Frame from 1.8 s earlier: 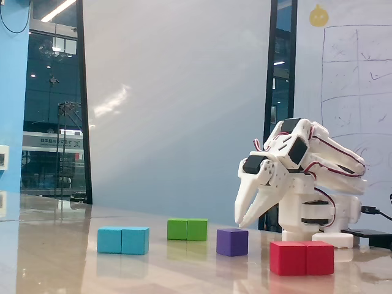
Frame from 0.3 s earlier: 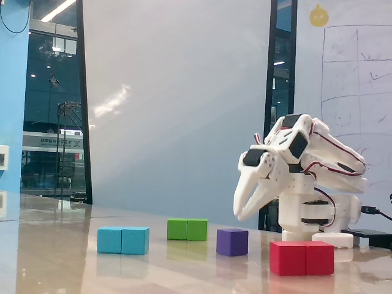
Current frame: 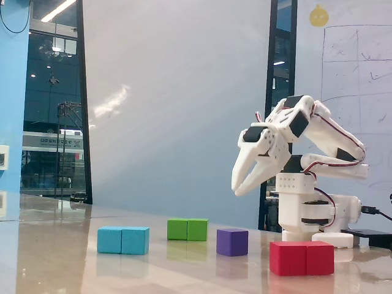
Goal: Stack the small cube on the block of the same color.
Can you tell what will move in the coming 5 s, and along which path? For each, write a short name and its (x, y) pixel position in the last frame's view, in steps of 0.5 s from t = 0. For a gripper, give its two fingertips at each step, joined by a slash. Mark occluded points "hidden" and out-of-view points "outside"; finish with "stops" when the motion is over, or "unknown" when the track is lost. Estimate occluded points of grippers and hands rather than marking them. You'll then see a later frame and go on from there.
white robot gripper: (234, 189)/(237, 194) (246, 178)/(248, 184) (250, 156)/(252, 162) (251, 156)/(253, 163) (235, 148)/(236, 154) (236, 142)/(238, 148) (239, 154)/(241, 160) (228, 177)/(231, 183) (228, 207)/(230, 212) (229, 219)/(232, 224) (233, 221)/(236, 225)

